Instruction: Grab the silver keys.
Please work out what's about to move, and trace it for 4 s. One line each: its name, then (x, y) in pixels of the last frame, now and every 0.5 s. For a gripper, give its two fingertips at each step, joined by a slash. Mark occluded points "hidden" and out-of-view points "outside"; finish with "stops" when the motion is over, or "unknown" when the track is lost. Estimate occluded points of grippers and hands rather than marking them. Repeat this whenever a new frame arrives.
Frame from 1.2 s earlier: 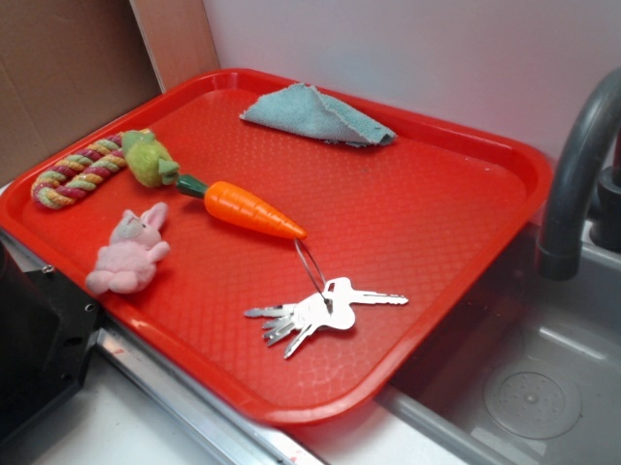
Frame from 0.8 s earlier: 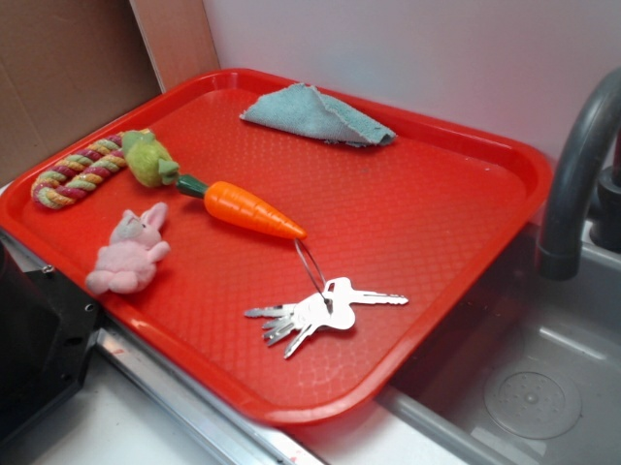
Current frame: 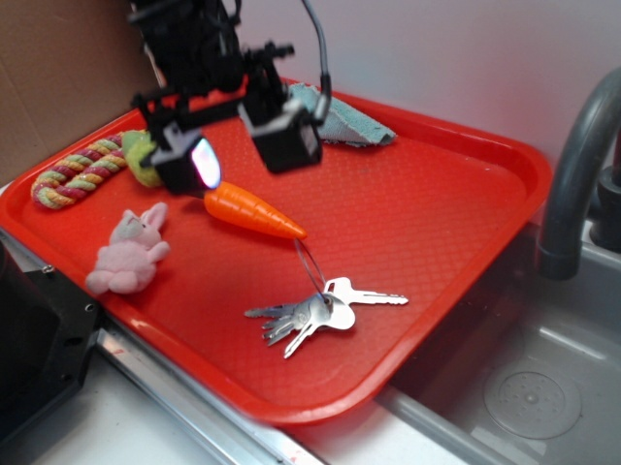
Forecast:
silver keys on a ring: (319, 308) (319, 308) (319, 308) (320, 310) (321, 311) (317, 311) (310, 311) (159, 158) (49, 25)
orange toy carrot: (244, 208) (244, 208) (244, 208) (245, 195) (241, 178) (229, 179) (216, 186) stops
robot's right gripper: (223, 201)/(302, 183) (241, 298)/(327, 283) (268, 267)/(349, 249) (312, 279)/(387, 263) (326, 297)/(398, 288) (326, 297)/(369, 292) (316, 290)/(336, 291) (147, 109)/(161, 118) outside

